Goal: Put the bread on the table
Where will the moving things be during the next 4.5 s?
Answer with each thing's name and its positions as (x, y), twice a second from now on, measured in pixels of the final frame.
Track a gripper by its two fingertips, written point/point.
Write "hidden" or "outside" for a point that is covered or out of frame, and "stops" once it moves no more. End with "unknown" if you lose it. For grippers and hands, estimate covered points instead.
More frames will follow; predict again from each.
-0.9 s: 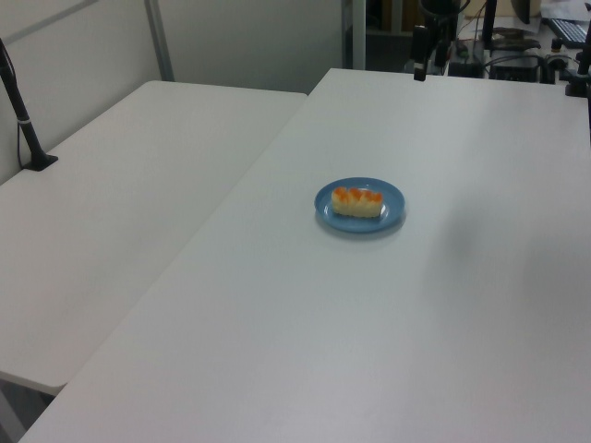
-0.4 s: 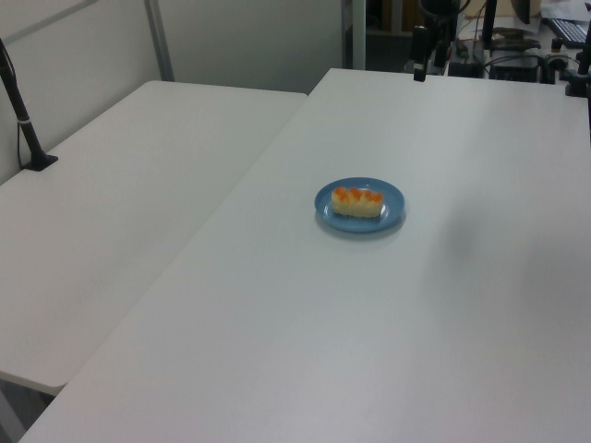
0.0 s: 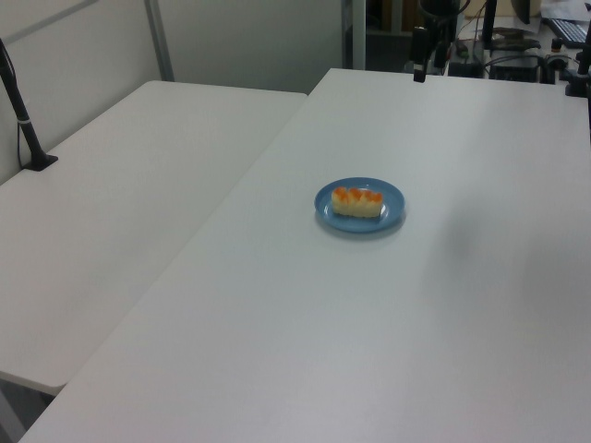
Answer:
orange-topped bread loaf: (357, 202) (357, 202) (357, 202) (357, 202) (356, 202) (360, 183) (410, 156) (454, 188) (458, 215) (458, 215)
gripper: (439, 70)/(420, 83) (421, 92)/(403, 107) (375, 157)/(358, 176) (362, 181)/(346, 203) (361, 196)/(348, 219) (351, 187)/(347, 193) (427, 151)/(426, 157) (465, 192)/(463, 203) (451, 197)/(442, 220) (438, 124)/(424, 144)

